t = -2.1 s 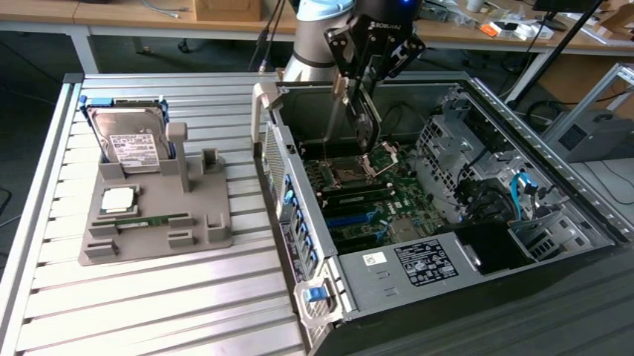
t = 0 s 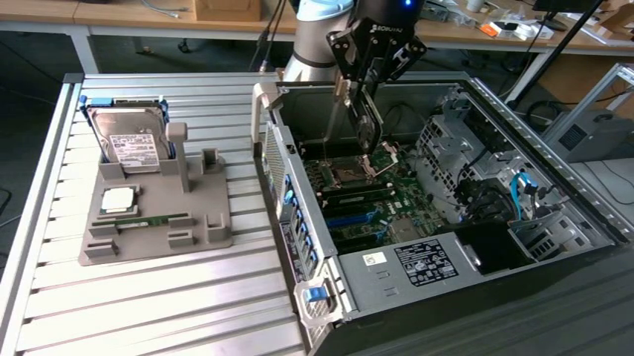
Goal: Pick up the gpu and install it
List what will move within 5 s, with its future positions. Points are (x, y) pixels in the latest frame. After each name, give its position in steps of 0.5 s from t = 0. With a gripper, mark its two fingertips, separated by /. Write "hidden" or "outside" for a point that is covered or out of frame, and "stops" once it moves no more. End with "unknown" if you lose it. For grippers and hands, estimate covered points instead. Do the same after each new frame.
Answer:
graphics card: (364, 115) (364, 115) (365, 116) (367, 116) (368, 116) (369, 116) (370, 117) (371, 117) stops
gripper: (365, 100)/(355, 100) (366, 100)/(355, 100) (367, 100)/(356, 101) (368, 101)/(358, 101) (370, 101)/(359, 101) (371, 102)/(361, 102) (373, 103)/(362, 103) (374, 103)/(363, 103) stops

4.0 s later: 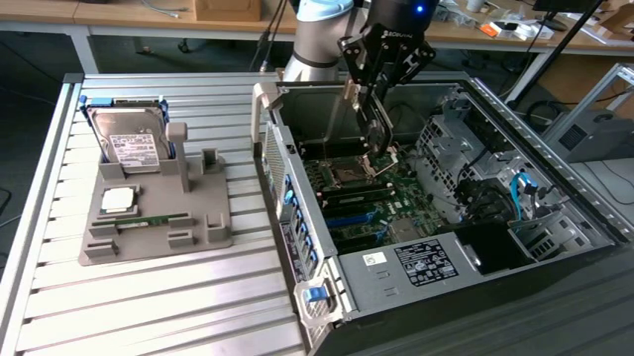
graphics card: (372, 118) (374, 118) (376, 118) (378, 119) (380, 119) (382, 120) (384, 121) (386, 121) (388, 122) stops
gripper: (375, 104)/(364, 104) (376, 104)/(365, 104) (377, 104)/(367, 104) (380, 105)/(369, 105) (382, 105)/(372, 105) (385, 106)/(375, 107) (387, 107)/(376, 107) (388, 108)/(378, 108) (390, 109)/(380, 109) stops

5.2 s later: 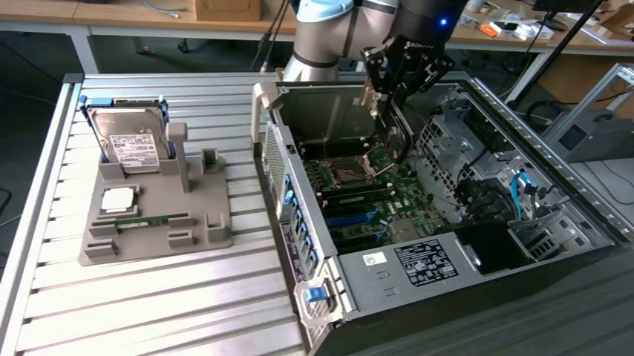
graphics card: (392, 125) (393, 127) (395, 129) (397, 130) (398, 132) (400, 134) (401, 135) (403, 137) stops
gripper: (394, 111)/(384, 111) (396, 113)/(386, 113) (397, 114)/(387, 115) (399, 116)/(389, 117) (400, 118)/(390, 118) (402, 120)/(392, 121) (404, 123)/(394, 123) (405, 125)/(395, 125) (406, 126)/(396, 126) stops

